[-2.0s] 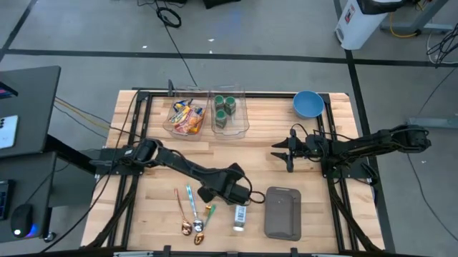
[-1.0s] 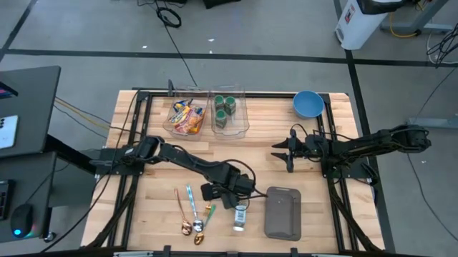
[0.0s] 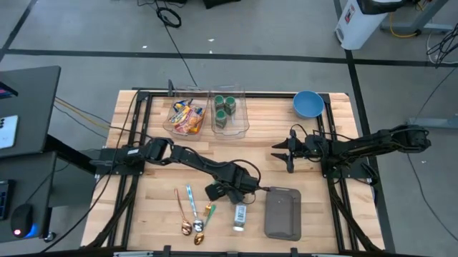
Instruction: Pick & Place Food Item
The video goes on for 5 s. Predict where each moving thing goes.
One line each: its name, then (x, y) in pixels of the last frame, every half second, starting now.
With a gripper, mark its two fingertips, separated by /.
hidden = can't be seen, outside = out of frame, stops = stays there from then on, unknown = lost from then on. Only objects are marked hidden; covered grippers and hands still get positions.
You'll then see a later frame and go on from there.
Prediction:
green-lidded spice jar: hidden (234, 196) (261, 207) (292, 208) (275, 182) (254, 163) (231, 156) (229, 151) (228, 146) stops
robot's left gripper: (232, 187)/(224, 192) (234, 189)/(226, 195) (265, 204)/(257, 211) (303, 201)/(299, 214) (294, 182)/(293, 195) (264, 157)/(266, 168) (235, 151)/(237, 161) (233, 146)/(235, 156) (232, 142)/(234, 152) stops
robot's right gripper: (271, 154)/(272, 147) (271, 154)/(272, 147) (271, 154)/(272, 147) (271, 154)/(272, 147) (271, 154)/(272, 147) (271, 154)/(271, 147) (265, 149)/(266, 142) (254, 141)/(255, 128) (240, 145)/(239, 133) (235, 145)/(234, 130) (236, 149)/(234, 135)

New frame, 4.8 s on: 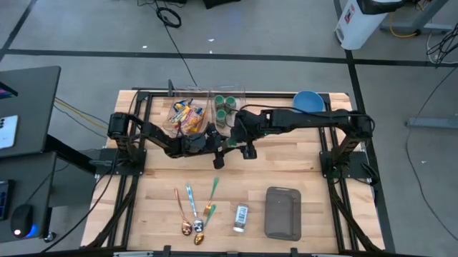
green-lidded spice jar: (228, 144) (228, 144) (228, 145) (228, 147) (228, 155) (231, 160) (232, 161) (222, 163) (224, 158) (237, 135) (241, 117)
robot's left gripper: (233, 139)/(235, 148) (233, 138)/(235, 147) (234, 139)/(236, 148) (234, 139)/(236, 151) (236, 150)/(236, 165) (237, 155)/(236, 171) (232, 154)/(230, 170) (218, 151)/(216, 171) (211, 154)/(209, 175) stops
robot's right gripper: (237, 148)/(235, 134) (233, 150)/(232, 136) (233, 148)/(231, 139) (234, 150)/(232, 140) (236, 154)/(233, 144) (237, 162)/(234, 152) (238, 161)/(235, 151) (224, 165)/(221, 155) (231, 165)/(229, 154) (242, 137)/(243, 127) (246, 112)/(249, 103)

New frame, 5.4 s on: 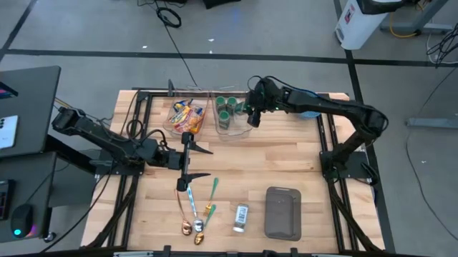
green-lidded spice jar: (243, 109) (240, 115) (242, 118) (242, 122) (243, 124) (243, 127) (242, 128) stops
robot's right gripper: (244, 111)/(247, 103) (243, 116)/(245, 107) (245, 117)/(247, 109) (245, 124)/(246, 116) (244, 126)/(245, 117) (245, 127)/(246, 118) (239, 127)/(240, 116) (234, 136)/(233, 125) (209, 151)/(207, 142) (228, 162)/(226, 151) (247, 173)/(246, 161)

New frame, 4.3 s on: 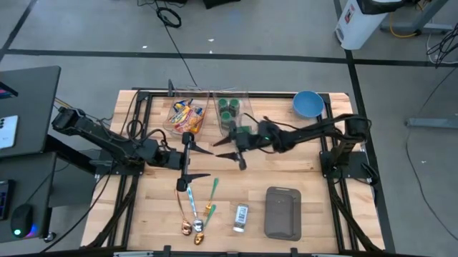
white-capped shaker bottle: (241, 218) (241, 218) (241, 218) (241, 218) (241, 218) (241, 218) (241, 218) (205, 182) (185, 161) (186, 160) (188, 159)
gold fork with green handle: (212, 197) (212, 197) (212, 197) (212, 197) (212, 197) (212, 197) (212, 197) (202, 184) (196, 176) hidden hidden
robot's left gripper: (213, 155)/(211, 175) (213, 154)/(210, 175) (217, 158)/(214, 177) (222, 178)/(219, 193) (226, 197)/(221, 211) (247, 201)/(240, 212) (254, 206)/(246, 217) (236, 176)/(229, 186) (223, 164)/(219, 175) (178, 168)/(177, 172) (178, 172)/(178, 173)
robot's right gripper: (216, 156)/(214, 146) (242, 169)/(241, 158) (249, 177)/(249, 166) (252, 184)/(252, 173) (257, 197)/(256, 187) stops

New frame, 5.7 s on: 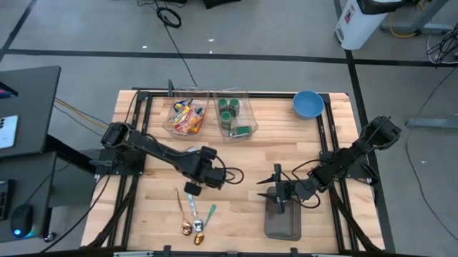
white-capped shaker bottle: (190, 158) (194, 158) (193, 156) (196, 154) (199, 152) (205, 148) (206, 146) hidden (216, 151) stops
robot's left gripper: (205, 171)/(204, 172) (201, 165)/(195, 173) (202, 163)/(195, 172) (197, 160)/(189, 168) (201, 159)/(196, 165) (218, 152)/(215, 159) (212, 148)/(205, 155) (213, 137)/(208, 146) (211, 138)/(203, 151) (215, 140)/(206, 152) (214, 144)/(205, 155)

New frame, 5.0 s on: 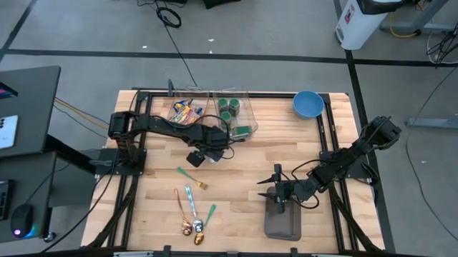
white-capped shaker bottle: (213, 152) (217, 151) (221, 154) (223, 155) (223, 156) (223, 156) (223, 157) (227, 159) (235, 163) (232, 163) (229, 163)
robot's left gripper: (214, 144)/(204, 155) (216, 149)/(212, 155) (218, 159)/(218, 159) (220, 154)/(220, 155) (224, 145)/(219, 157) (222, 146)/(217, 160) (221, 149)/(217, 163) (221, 157)/(218, 166) (234, 158)/(231, 167) (244, 161)/(242, 171) (232, 159)/(231, 169)
robot's right gripper: (258, 193)/(258, 183) (258, 194)/(258, 184) (258, 195)/(258, 185) (258, 195)/(258, 184) (258, 194)/(257, 184) (259, 195)/(258, 185) (259, 195)/(258, 185) (259, 195)/(258, 185) (259, 195)/(258, 185) (256, 192)/(256, 183) (248, 175)/(250, 161)

